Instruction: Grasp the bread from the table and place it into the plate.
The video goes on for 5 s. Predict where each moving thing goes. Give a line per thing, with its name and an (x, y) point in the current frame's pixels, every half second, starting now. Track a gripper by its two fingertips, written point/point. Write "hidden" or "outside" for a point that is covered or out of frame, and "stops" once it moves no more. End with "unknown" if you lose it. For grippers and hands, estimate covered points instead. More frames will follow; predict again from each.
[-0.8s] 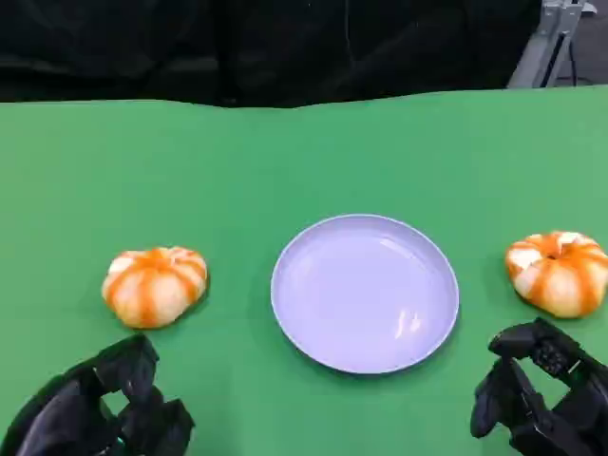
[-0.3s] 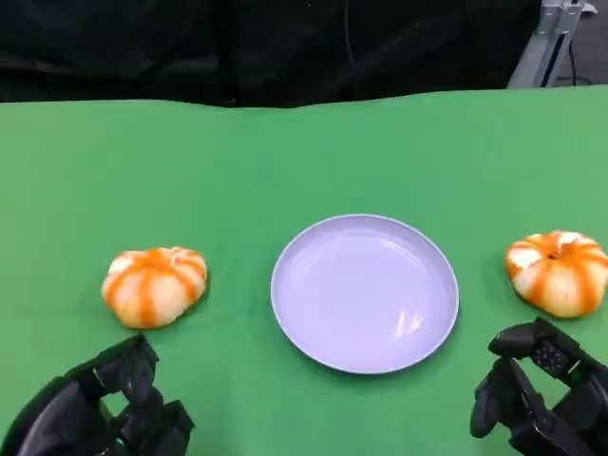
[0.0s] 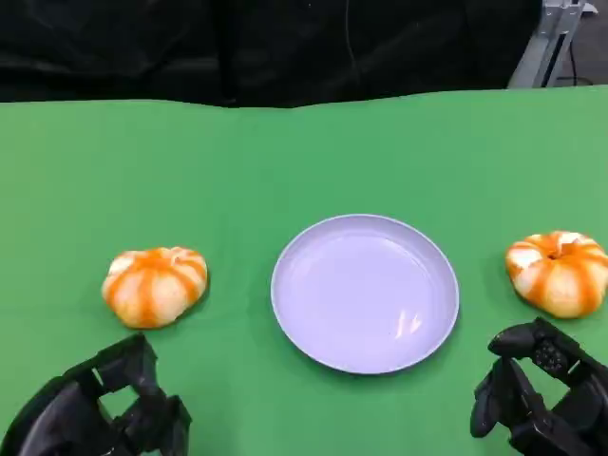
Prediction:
orange-striped bread roll: (155, 287) (155, 287) (155, 287) (155, 287) (155, 287) (155, 287) (155, 287) (157, 287) (170, 274) (195, 242) (221, 211)
left gripper: (155, 396)/(152, 394) (176, 379)/(186, 333) (181, 330)/(201, 236) (181, 321)/(203, 242) (173, 319)/(195, 251) (165, 319)/(184, 257) (165, 318)/(186, 256) (170, 316)/(191, 259) (184, 302)/(201, 253) (208, 272)/(221, 229) (233, 242)/(241, 204)
right gripper: (503, 361)/(489, 347) (502, 360)/(487, 347) (500, 356)/(485, 344) (498, 358)/(484, 345) (495, 359)/(481, 346) stops

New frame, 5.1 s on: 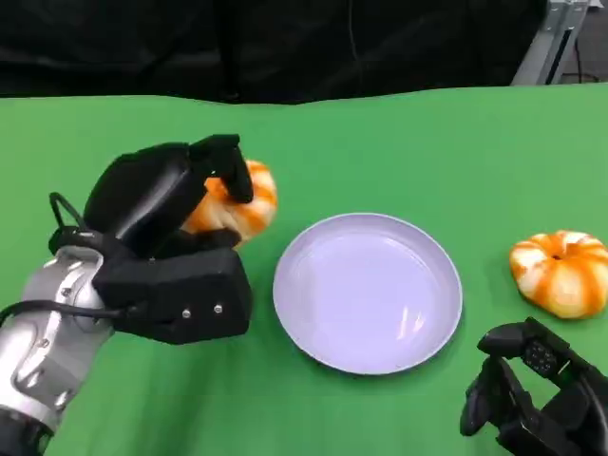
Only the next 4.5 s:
orange-striped bread roll: (226, 204) (315, 241) (363, 270) (349, 295) (343, 311) stops
left gripper: (237, 237)/(245, 199) (318, 279)/(333, 243) (363, 308)/(380, 277) (356, 320)/(384, 275) (363, 334)/(395, 245) (340, 287)/(373, 236) (254, 280)/(259, 280) (166, 350)/(154, 363) (151, 370)/(134, 380) (137, 390)/(114, 398)

